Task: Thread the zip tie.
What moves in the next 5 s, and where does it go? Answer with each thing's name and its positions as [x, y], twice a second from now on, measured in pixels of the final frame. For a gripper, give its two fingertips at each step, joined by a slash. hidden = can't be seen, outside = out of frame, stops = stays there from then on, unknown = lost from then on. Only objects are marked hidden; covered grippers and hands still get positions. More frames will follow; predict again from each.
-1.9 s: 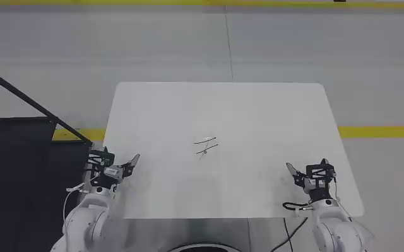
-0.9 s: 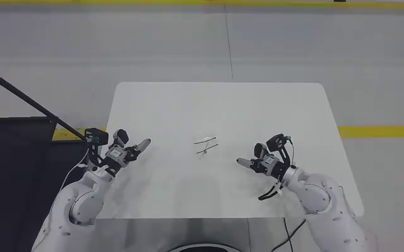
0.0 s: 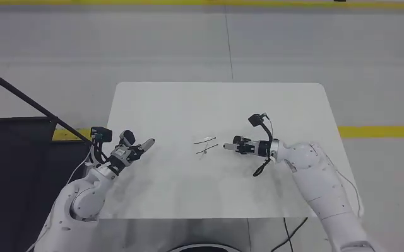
black zip tie: [208, 149] [208, 149] [208, 148] [208, 148] [208, 147] [210, 147] [202, 164] [201, 168] [196, 173] [194, 174] [193, 174]
robot's left gripper: [129, 133]/[155, 141] [129, 133]/[155, 141] [129, 133]/[155, 141] [129, 133]/[155, 141] [129, 133]/[155, 141] [133, 134]/[158, 144] [160, 136]/[171, 159] [170, 142]/[180, 171] [188, 149]/[195, 183] [197, 159]/[200, 174] [200, 163]/[202, 176]
robot's right gripper: [224, 146]/[235, 142] [217, 144]/[225, 141] [215, 143]/[221, 141] [214, 143]/[218, 142] [216, 142]/[216, 142] [219, 139]/[219, 139] [211, 159]/[211, 159] [209, 162]/[209, 162] [203, 167]/[203, 166] stops

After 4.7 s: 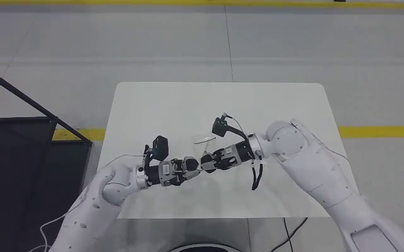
black zip tie: [193, 174] [193, 175] [193, 174] [191, 166] [191, 152] [191, 140] [193, 138] stops
robot's left gripper: [198, 160]/[201, 174] [200, 165]/[202, 177] [202, 171]/[202, 175] [196, 158]/[196, 158] [195, 143]/[196, 144] [195, 133]/[195, 134] [197, 133]/[197, 133] [199, 133]/[199, 133] [199, 133]/[199, 134] [198, 133]/[198, 133] [193, 129]/[197, 140]
robot's right gripper: [201, 167]/[201, 167] [202, 166]/[202, 166] [202, 167]/[202, 167] [203, 165]/[205, 155] [215, 175]/[216, 149] [210, 177]/[210, 152] [199, 169]/[199, 154] [193, 157]/[194, 150] [192, 154]/[192, 151] [193, 152]/[193, 152] [195, 152]/[195, 152]

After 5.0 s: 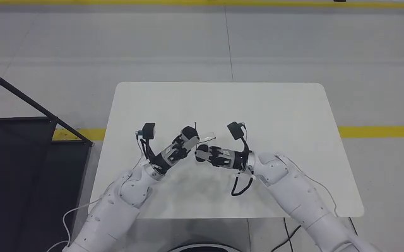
black zip tie: [196, 137] [201, 140] [200, 145] [200, 149] [200, 150] [199, 151] [199, 151] [198, 151] [192, 148] [186, 148] [182, 150]
robot's left gripper: [193, 129]/[197, 140] [190, 135]/[188, 147] [195, 142]/[190, 154] [202, 144]/[201, 148] [201, 143]/[201, 146] [201, 143]/[201, 145] [200, 143]/[200, 143] [200, 143]/[200, 143] [197, 141]/[197, 141] [186, 141]/[186, 141] [184, 143]/[184, 143]
robot's right gripper: [195, 152]/[195, 152] [201, 155]/[201, 155] [203, 163]/[203, 163] [203, 166]/[203, 165] [203, 164]/[203, 164] [203, 165]/[203, 165] [202, 165]/[202, 165] [202, 166]/[202, 166] [204, 164]/[204, 162] [211, 147]/[225, 136] [207, 142]/[226, 132]

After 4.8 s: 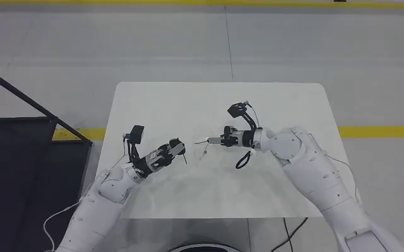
black zip tie: [182, 151] [182, 149] [182, 149] [182, 149] [182, 149] [187, 148] [192, 147] [196, 146] [198, 146] [201, 147] [206, 149]
black zip tie: [205, 141] [205, 141] [205, 141] [205, 140] [206, 139] [213, 136] [221, 137] [227, 145] [230, 149] [228, 146] [221, 150]
robot's left gripper: [184, 143]/[184, 143] [183, 141]/[183, 142] [183, 141]/[183, 142] [183, 141]/[183, 142] [183, 141]/[183, 142] [184, 141]/[184, 141] [196, 139]/[196, 140] [200, 140]/[201, 140] [199, 140]/[199, 140] [202, 141]/[202, 142] [207, 143]/[207, 144]
robot's right gripper: [208, 141]/[225, 132] [205, 145]/[225, 135] [208, 138]/[221, 134] [210, 137]/[217, 135] [212, 135]/[213, 135] [219, 130]/[219, 130] [232, 135]/[232, 135] [242, 144]/[242, 144] [241, 149]/[241, 149] [240, 147]/[240, 147] [233, 150]/[233, 150]

